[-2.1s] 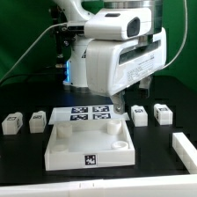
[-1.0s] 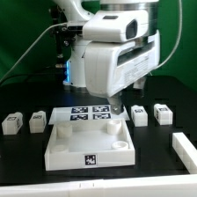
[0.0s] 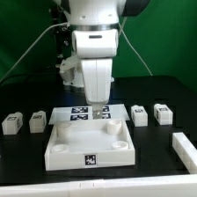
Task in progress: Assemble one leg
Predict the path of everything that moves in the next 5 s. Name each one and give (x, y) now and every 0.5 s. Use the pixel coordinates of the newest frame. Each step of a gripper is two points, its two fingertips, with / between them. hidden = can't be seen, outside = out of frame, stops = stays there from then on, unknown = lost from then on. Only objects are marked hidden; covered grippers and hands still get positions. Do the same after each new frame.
white square tabletop: (90, 144) (90, 144) (90, 144) (90, 145) (90, 145) (104, 149) (136, 157) (144, 160) stops
gripper: (98, 116)/(96, 104) (91, 125)/(90, 113) (91, 132)/(90, 122) (90, 127)/(90, 126) (90, 127)/(90, 126) (99, 131)/(98, 130) (131, 138)/(131, 136) (134, 141)/(134, 140) (135, 144)/(132, 137) (136, 147)/(131, 134) (135, 148)/(131, 134)

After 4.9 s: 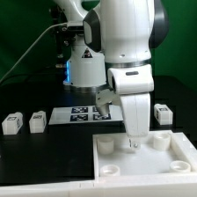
white table leg: (163, 114) (163, 114) (163, 114) (163, 114) (163, 114) (163, 114) (163, 114) (163, 114) (164, 114) (165, 114) (168, 104)
gripper: (135, 148)/(131, 134) (135, 134)/(135, 123) (154, 116)/(170, 107) (163, 114)/(188, 107) (159, 103)/(185, 100) (151, 107)/(178, 105) (152, 108)/(179, 109) (152, 110)/(177, 111) (155, 112)/(175, 112) (159, 112)/(170, 112) (159, 112)/(170, 112)

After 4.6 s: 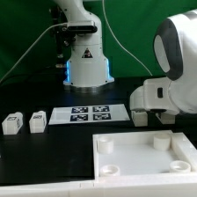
white table leg: (165, 114) (169, 102) (173, 90) (177, 86) (181, 85) (180, 84) (182, 92) (184, 98) (185, 99) (180, 129) (182, 133)
gripper: (159, 112)/(170, 112) (159, 112)/(170, 112) (162, 91)/(174, 90) (170, 85)/(183, 83) (170, 81)/(184, 79) (170, 79)/(186, 77) (170, 82)/(186, 80) (173, 97)/(190, 95) (173, 98)/(190, 96) (168, 127)/(186, 125) (173, 139)/(190, 136)

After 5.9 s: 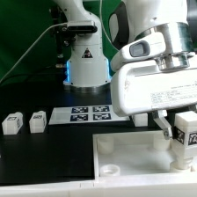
white table leg: (186, 139) (184, 140) (183, 140) (182, 141) (183, 149) stops
gripper: (176, 138)/(193, 135) (174, 138)/(190, 135) (173, 138)/(190, 135) (172, 139)/(188, 136) (172, 148)/(188, 145) (170, 149)/(192, 145) (163, 150)/outside (163, 150)/outside (170, 124)/outside (164, 124)/outside (169, 130)/outside

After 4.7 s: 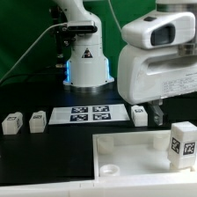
gripper: (167, 122)/outside (169, 135)/outside (169, 145)/outside (173, 144)/(189, 140) (171, 146)/(190, 144) (173, 148)/(191, 151) (177, 149)/(189, 156) (173, 146)/(195, 159) (171, 137)/outside (165, 144)/outside (167, 147)/outside

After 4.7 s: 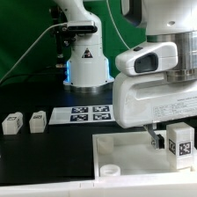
gripper: (164, 147)/outside (171, 146)/(195, 141) (171, 145)/(191, 146) (168, 143)/(182, 148) (176, 140)/(183, 148) (172, 137)/outside (166, 141)/outside (169, 144)/outside (173, 143)/(193, 145) (174, 141)/(184, 148) (182, 140)/(185, 147)

